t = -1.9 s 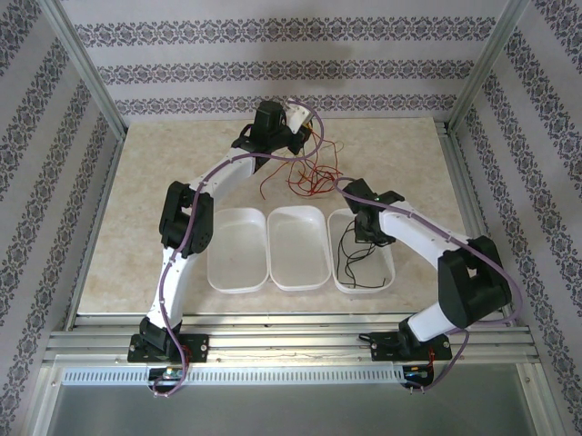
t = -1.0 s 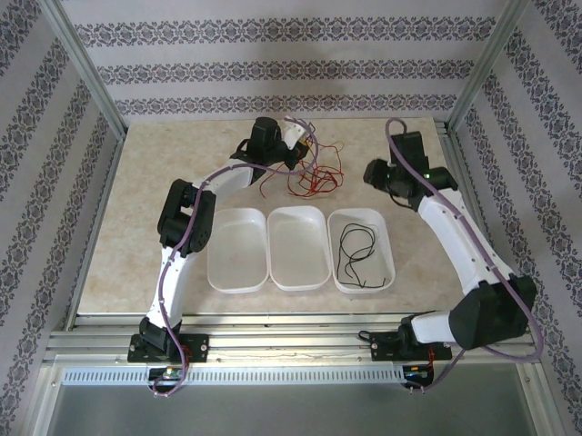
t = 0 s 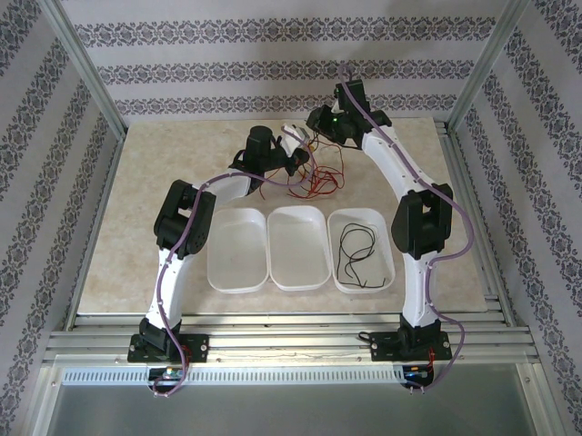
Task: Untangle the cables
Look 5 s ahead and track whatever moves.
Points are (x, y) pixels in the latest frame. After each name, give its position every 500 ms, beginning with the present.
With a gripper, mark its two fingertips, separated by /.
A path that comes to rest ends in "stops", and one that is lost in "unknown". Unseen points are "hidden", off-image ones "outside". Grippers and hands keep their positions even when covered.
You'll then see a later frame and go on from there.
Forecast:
black cable: (311, 138) (311, 137) (311, 138) (311, 138) (310, 138) (311, 132) (311, 122) (323, 108) (355, 128) (377, 211) (366, 250)
red cable: (328, 164) (328, 164) (328, 164) (328, 164) (328, 164) (332, 168) (338, 175) stops
thin yellow cable: (306, 167) (306, 167) (306, 167) (306, 167) (306, 167) (304, 176) (297, 168) (298, 166) (294, 159) stops
robot's left gripper: (311, 149)/(311, 149) (311, 148)/(311, 148) (311, 149)/(311, 149) (311, 148)/(311, 148) (311, 148)/(311, 148) (298, 153)/(307, 163) (284, 139)/(299, 149) (273, 144)/(298, 157) (253, 134)/(283, 144) (235, 141)/(267, 148) (233, 142)/(265, 147)
robot's right gripper: (311, 123)/(320, 129) (313, 130)/(322, 136) (319, 136)/(329, 141) (316, 132)/(325, 138) (313, 137)/(315, 139) (315, 130)/(316, 130) (317, 120)/(317, 120) (337, 88)/(338, 88) (358, 125)/(358, 125) (373, 203)/(374, 203) (364, 233)/(365, 234)

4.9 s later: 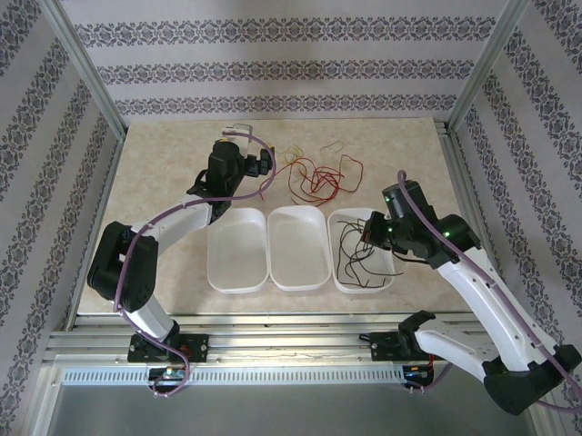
robot's left gripper: (233, 142)/(265, 147) (233, 143)/(265, 147) (233, 144)/(265, 148) (233, 144)/(265, 148) (231, 145)/(263, 149) (230, 146)/(263, 149) (243, 137)/(275, 142) (272, 144)/(298, 151) (281, 162)/(301, 168) (292, 168)/(299, 170) (295, 171)/(296, 171)
robot's right gripper: (367, 232)/(368, 232) (369, 234)/(370, 235) (368, 244)/(369, 244) (364, 249)/(364, 249) (358, 249)/(362, 250) (358, 222)/(371, 225) (359, 173)/(371, 177) (342, 152)/(352, 155) (339, 156)/(350, 158) (335, 161)/(341, 162) (335, 158)/(336, 158)

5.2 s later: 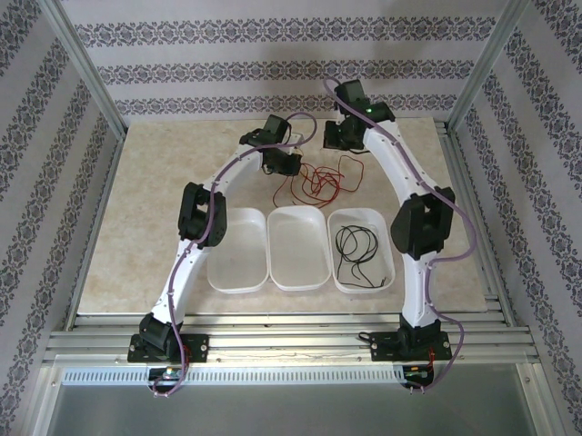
red cable: (338, 175) (338, 175) (338, 175) (338, 171) (337, 161) (332, 144) (325, 129) (331, 173) (311, 224) (304, 238) (304, 248)
robot's right gripper: (334, 144)/(334, 144) (340, 145)/(347, 146) (336, 164)/(346, 166) (336, 165)/(336, 166) (339, 147)/(339, 147) (335, 112)/(336, 112) (329, 94)/(330, 94) (335, 147)/(336, 147) (312, 200)/(313, 200) (306, 209)/(307, 209) (296, 226)/(297, 226)

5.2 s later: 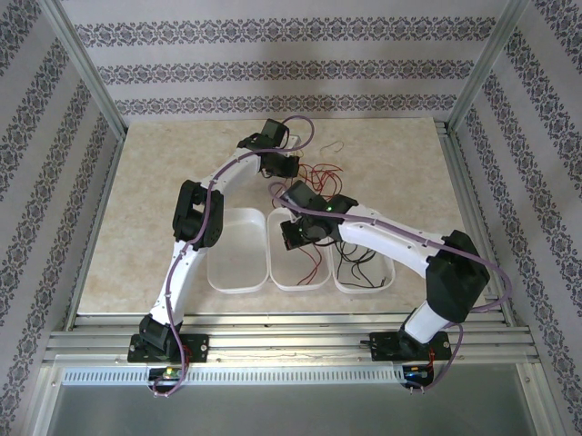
red cable: (322, 179) (322, 179) (322, 179) (322, 179) (322, 179) (321, 178) (321, 175) (322, 167) (322, 159) (332, 140) (340, 125)
red cable: (316, 184) (316, 184) (316, 184) (316, 184) (316, 184) (316, 184) (317, 184) (319, 183) (321, 183) (332, 175) (339, 168)
robot's left gripper: (293, 172)/(294, 172) (292, 172)/(293, 172) (292, 171)/(293, 172) (292, 169)/(293, 169) (294, 165)/(294, 165) (292, 165)/(295, 165) (284, 164)/(291, 166) (285, 170)/(289, 171) stops
robot's right gripper: (290, 237)/(291, 237) (291, 251)/(295, 250) (293, 230)/(307, 227) (334, 195)/(350, 197) (339, 165)/(352, 168) (333, 170)/(345, 169) (334, 169)/(341, 168) (335, 168)/(335, 168) (336, 147)/(337, 147) (346, 127)/(347, 127) (358, 115)/(358, 115)

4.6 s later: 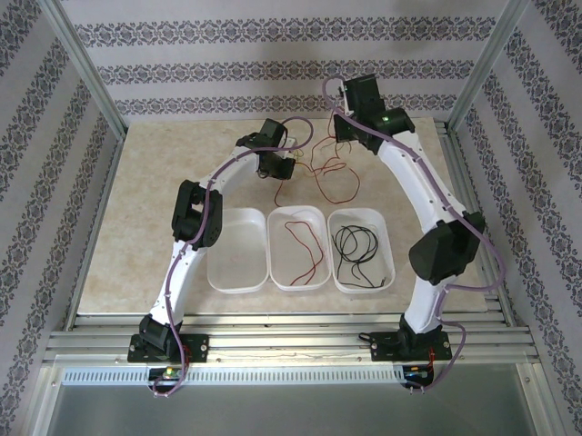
red cable: (335, 136) (341, 122) (339, 116) (338, 114) (340, 112) (349, 108) (389, 112) (397, 143) (340, 180) (305, 234) (296, 252)
red cable: (335, 173) (340, 167) (338, 161) (337, 160) (335, 157) (330, 150) (322, 135) (294, 123) (278, 120) (274, 125) (273, 126)
robot's left gripper: (286, 174)/(286, 174) (289, 172)/(289, 172) (286, 162)/(297, 164) (291, 144)/(307, 152) (314, 150)/(330, 164) (325, 154)/(327, 156) (310, 136)/(310, 137) (275, 114)/(275, 114) (258, 114)/(258, 114) (255, 122)/(255, 122) (256, 121)/(256, 122)
robot's right gripper: (349, 124)/(350, 124) (359, 113)/(360, 113) (360, 102)/(361, 102) (357, 103)/(358, 103) (357, 100)/(358, 100) (360, 97)/(361, 97) (423, 104)/(424, 104) (437, 128)/(438, 129) (336, 183)/(336, 183) (305, 233)/(306, 233) (306, 240)/(307, 240)

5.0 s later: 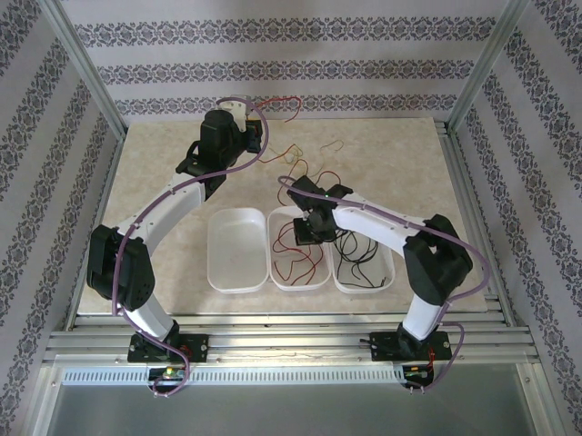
red cable: (273, 126) (273, 127) (273, 129) (273, 144) (285, 173) (292, 187) (296, 193) (299, 199) (299, 205) stops
robot's left gripper: (256, 121)/(256, 122) (256, 122)/(256, 122) (256, 124)/(257, 124) (261, 138)/(261, 138) (274, 169)/(275, 170) (284, 183)/(284, 183) (291, 189)/(291, 190) (295, 199)/(295, 199) (297, 209)/(297, 209) (299, 207)/(299, 208) (295, 200)/(295, 200)
robot's right gripper: (306, 241)/(307, 241) (310, 245)/(311, 245) (309, 230)/(320, 228) (332, 201)/(347, 201) (331, 174)/(350, 168) (322, 168)/(335, 162) (326, 172)/(327, 172) (329, 191)/(348, 183) (335, 171)/(358, 161) (331, 165)/(332, 164) (327, 184)/(328, 184)

